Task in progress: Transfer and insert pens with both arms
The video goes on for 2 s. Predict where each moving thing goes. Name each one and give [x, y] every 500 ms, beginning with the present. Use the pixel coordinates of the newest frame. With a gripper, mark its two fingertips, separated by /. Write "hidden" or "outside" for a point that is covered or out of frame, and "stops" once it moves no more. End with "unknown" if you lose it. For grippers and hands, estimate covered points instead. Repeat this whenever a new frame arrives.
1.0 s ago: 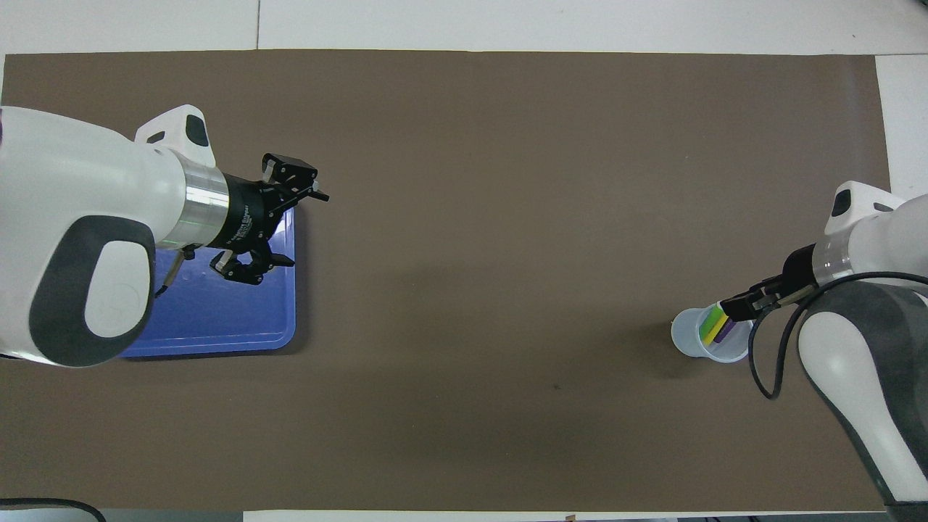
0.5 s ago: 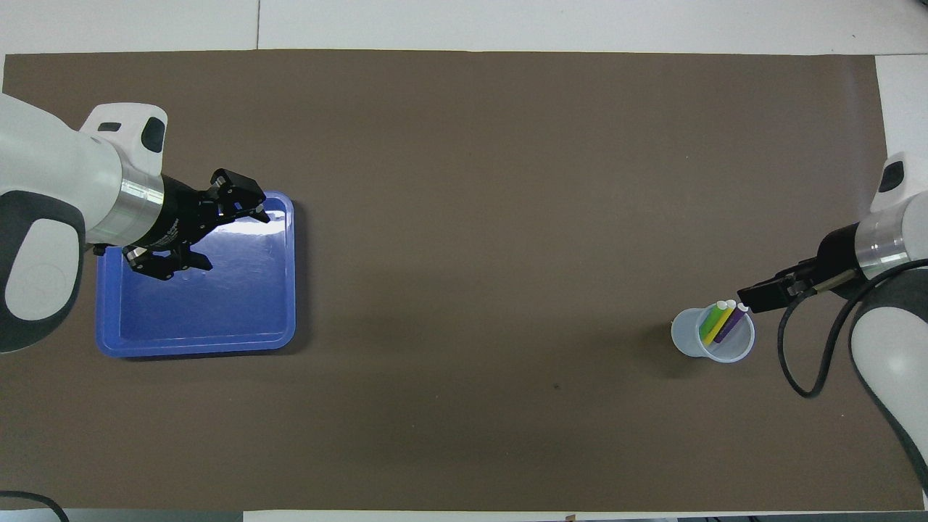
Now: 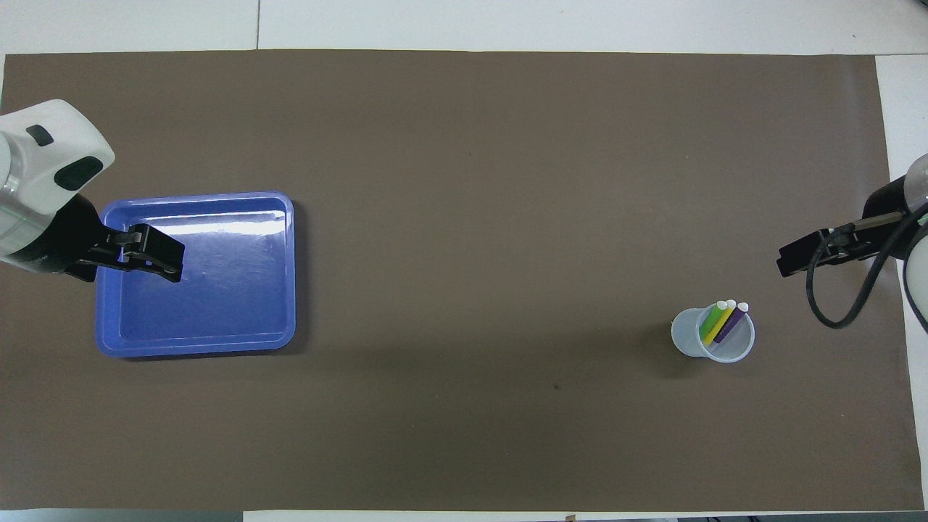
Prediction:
robot's left gripper: [174, 271]/[94, 272] [184, 266]/[106, 263] [179, 256]/[99, 253] stops
robot's right gripper: [855, 252]/[786, 267] [874, 241]/[803, 254] [894, 235]/[819, 250] stops

